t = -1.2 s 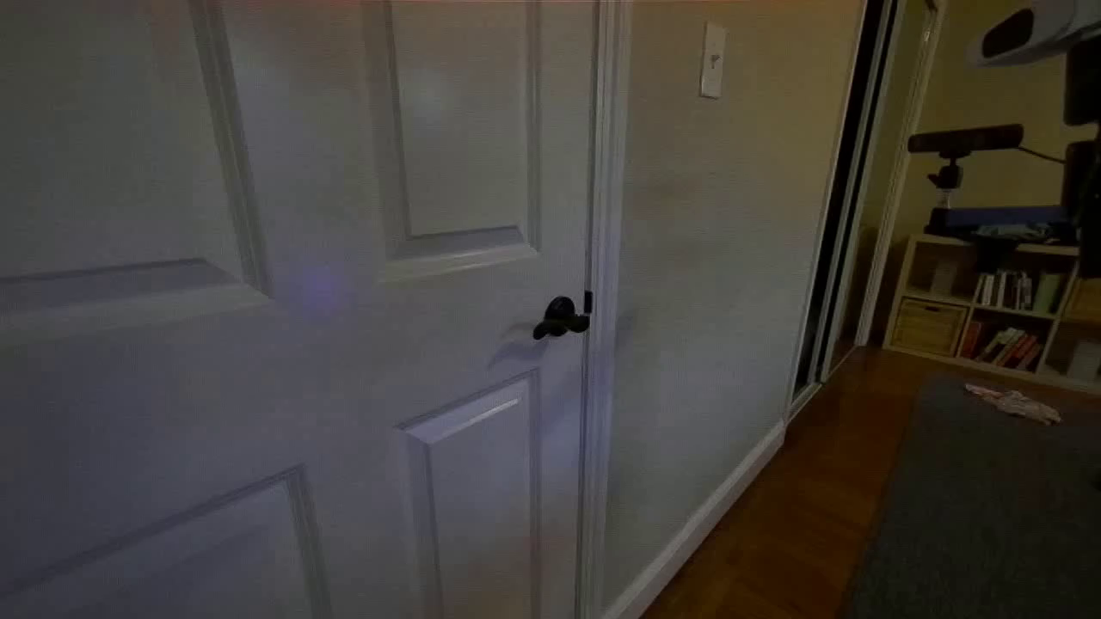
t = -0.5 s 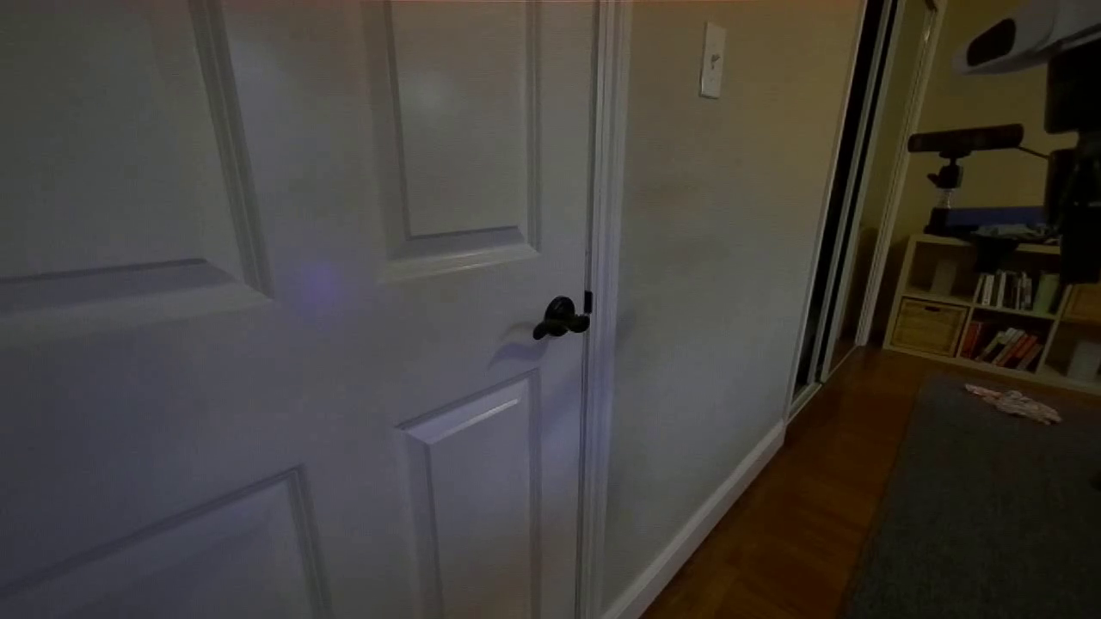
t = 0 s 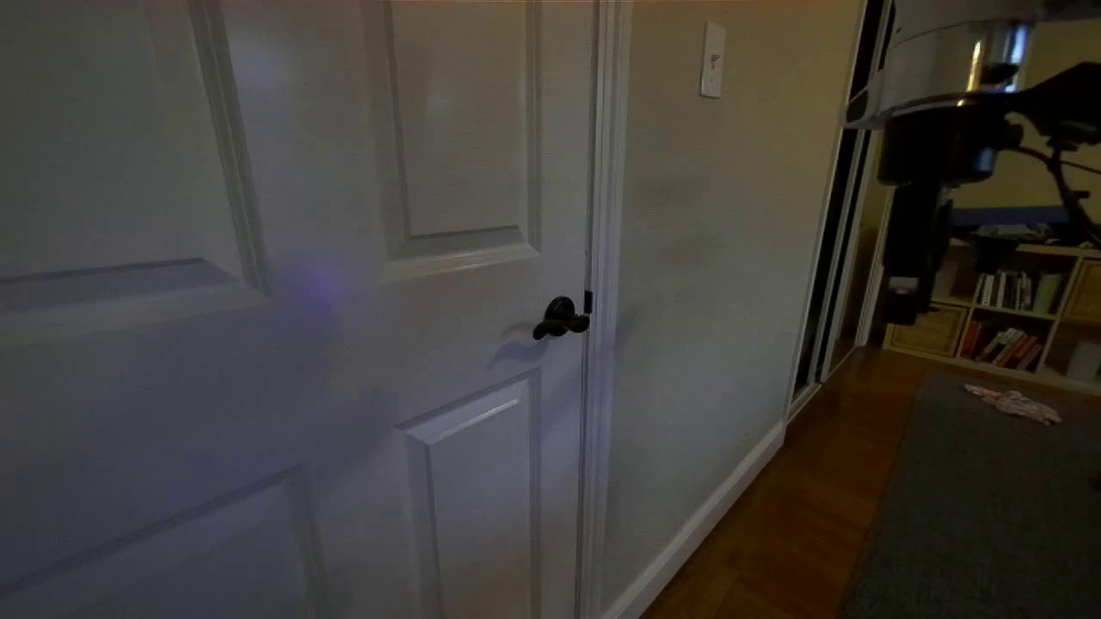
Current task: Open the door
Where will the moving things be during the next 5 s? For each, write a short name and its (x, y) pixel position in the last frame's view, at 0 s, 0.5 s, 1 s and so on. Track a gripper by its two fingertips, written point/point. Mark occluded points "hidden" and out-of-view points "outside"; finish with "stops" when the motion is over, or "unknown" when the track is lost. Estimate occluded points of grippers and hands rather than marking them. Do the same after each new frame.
white paneled door with black lever handle: (294, 308) (294, 308) (294, 308) (294, 308) (294, 308) (294, 308) (294, 308) (296, 308) (298, 308) (306, 308) (324, 308)
gripper: (911, 311)/(898, 321) (824, 329)/(776, 332) (820, 330)/(769, 332) (734, 372)/(667, 361) (651, 346)/(590, 320) (604, 334)/(551, 304) (564, 336)/(533, 317) (556, 343)/(538, 331) (554, 371)/(544, 365) (565, 388)/(560, 386) (586, 392)/(577, 386)

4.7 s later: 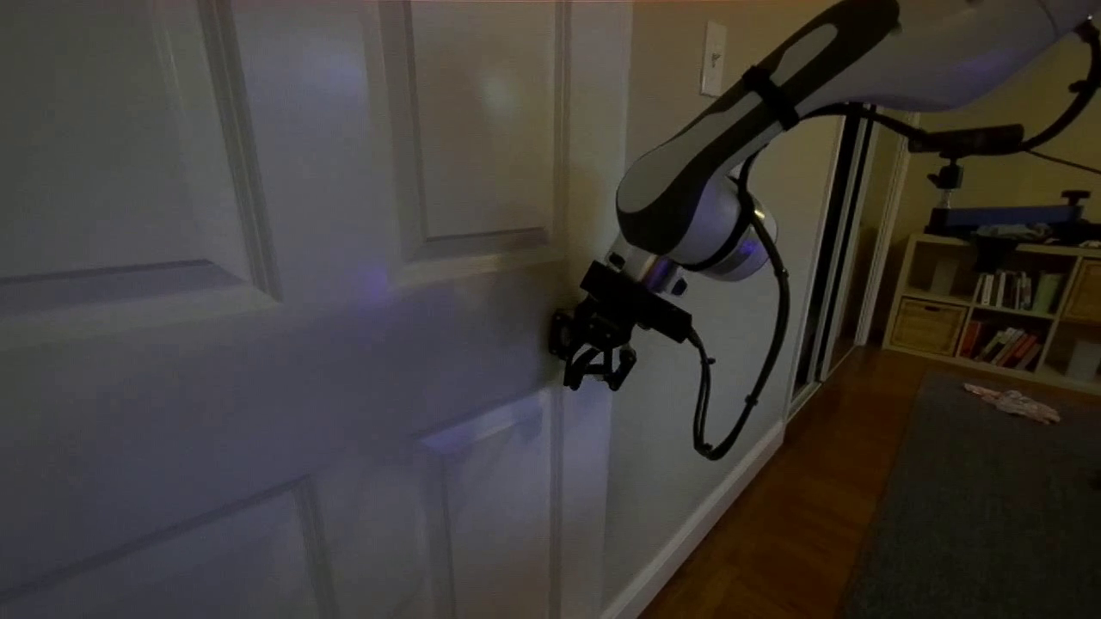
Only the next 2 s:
white paneled door with black lever handle: (310, 308) (331, 308) (362, 307) (394, 304) (416, 303)
gripper: (565, 388)/(564, 387) (603, 393)/(584, 381) (740, 410)/(680, 381) (886, 320)/(827, 305) (945, 269)/(891, 264)

